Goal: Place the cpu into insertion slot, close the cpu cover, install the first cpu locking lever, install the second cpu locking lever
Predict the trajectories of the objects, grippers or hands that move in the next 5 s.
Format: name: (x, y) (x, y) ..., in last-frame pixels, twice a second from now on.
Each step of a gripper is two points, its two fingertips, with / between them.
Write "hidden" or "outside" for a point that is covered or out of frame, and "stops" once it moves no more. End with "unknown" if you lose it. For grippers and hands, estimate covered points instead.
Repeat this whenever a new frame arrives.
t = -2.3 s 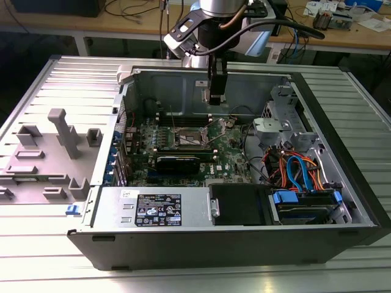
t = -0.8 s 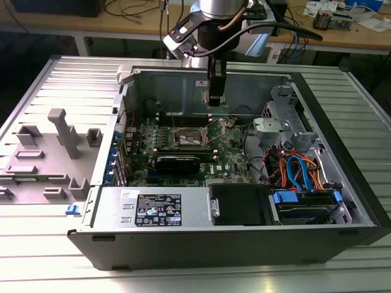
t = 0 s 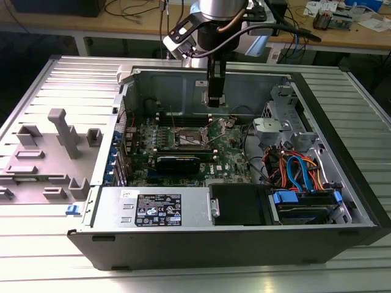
gripper: (213, 106)/(213, 93) (213, 107)/(213, 94) (213, 107)/(213, 94) (213, 107)/(213, 94) (213, 107)/(213, 95) (213, 108)/(213, 95) (212, 108)/(213, 95) (212, 108)/(213, 95) (210, 109)/(211, 97) (209, 112)/(209, 99) (209, 113)/(208, 100)

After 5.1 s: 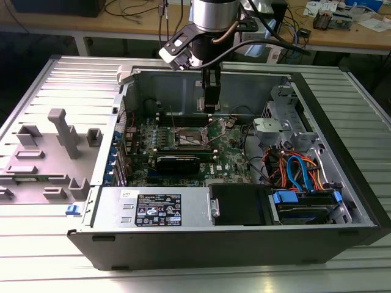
square CPU chip: (210, 105) (209, 106) (208, 107) (207, 109) (204, 111) (199, 115) (194, 118) (193, 122) (193, 125) (193, 127) (192, 128)
gripper: (209, 113)/(208, 100) (209, 113)/(208, 100) (209, 113)/(208, 100) (208, 115)/(207, 102) (203, 118)/(201, 105) (196, 120)/(195, 107) (194, 124)/(193, 111) (193, 127)/(193, 115) (193, 132)/(192, 119) stops

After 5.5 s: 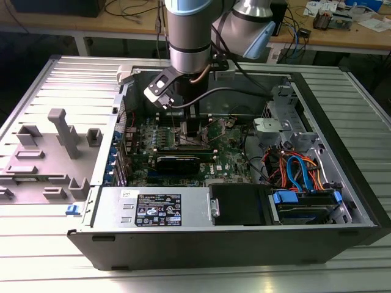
gripper: (192, 136)/(190, 123) (192, 136)/(190, 124) (192, 136)/(190, 124) (192, 137)/(190, 124) (191, 138)/(190, 126) (191, 140)/(190, 127) (190, 140)/(190, 128) (190, 142)/(189, 130) stops

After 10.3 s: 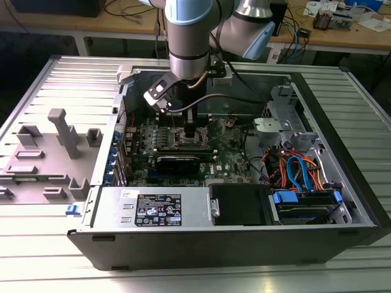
gripper: (190, 139)/(190, 127) (190, 134)/(190, 131) (190, 133)/(190, 132) (190, 133)/(190, 132) (190, 133)/(190, 132) (190, 133)/(190, 132) (189, 132)/(189, 132) (189, 129)/(189, 129) (189, 128)/(189, 128) (189, 125)/(189, 125) (189, 122)/(189, 122)

